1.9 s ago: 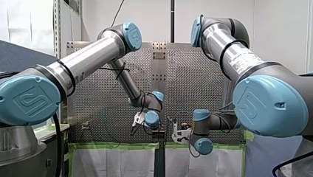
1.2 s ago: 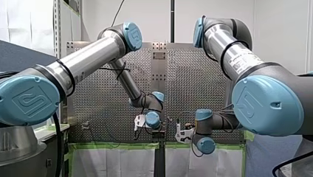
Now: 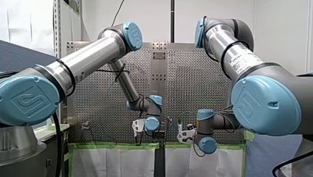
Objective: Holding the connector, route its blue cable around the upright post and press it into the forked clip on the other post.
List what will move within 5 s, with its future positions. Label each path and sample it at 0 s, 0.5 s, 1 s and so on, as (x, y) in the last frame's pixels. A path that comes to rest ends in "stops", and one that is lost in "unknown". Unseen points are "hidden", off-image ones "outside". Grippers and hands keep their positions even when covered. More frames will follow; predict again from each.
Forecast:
robot's left gripper: (154, 123) (153, 124) (153, 123) (154, 122) (154, 121) (154, 121) (155, 119) (155, 117) (155, 116) stops
robot's right gripper: (191, 129) (191, 129) (191, 129) (191, 128) (191, 126) (191, 125) (191, 123) (194, 123) stops

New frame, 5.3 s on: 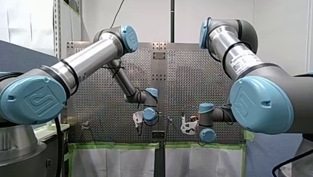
robot's left gripper: (153, 115) (154, 115) (153, 119) (153, 119) (153, 122) (153, 124) (155, 119) (156, 122) (154, 122) (153, 120) (155, 120)

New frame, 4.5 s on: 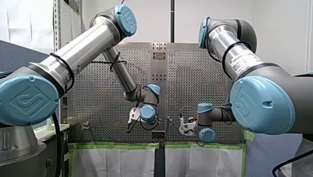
robot's left gripper: (153, 120) (155, 120) (161, 120) (163, 120) (162, 121) (162, 121) (158, 124) (157, 124) (155, 124) (151, 125) (153, 118)
robot's right gripper: (192, 122) (192, 122) (192, 122) (192, 122) (192, 122) (192, 122) (195, 126) (191, 120) (186, 119) (186, 122) (186, 123)

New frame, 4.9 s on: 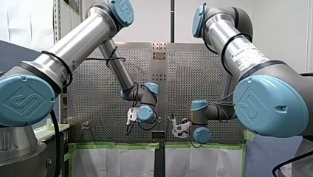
robot's left gripper: (152, 118) (156, 119) (157, 122) (157, 121) (158, 122) (155, 121) (155, 121) (155, 121) (159, 122) (160, 123) (163, 122)

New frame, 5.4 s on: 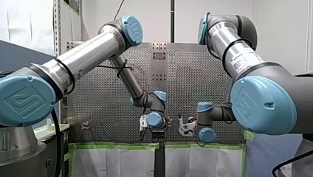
robot's right gripper: (192, 122) (193, 122) (194, 124) (194, 123) (196, 122) (197, 120) stops

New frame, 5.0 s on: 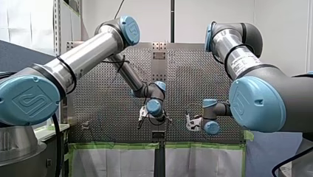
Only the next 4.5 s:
robot's left gripper: (162, 118) (165, 121) (167, 121) (168, 121) (169, 112) (162, 101) (150, 95) (139, 93) (134, 90) (134, 69)

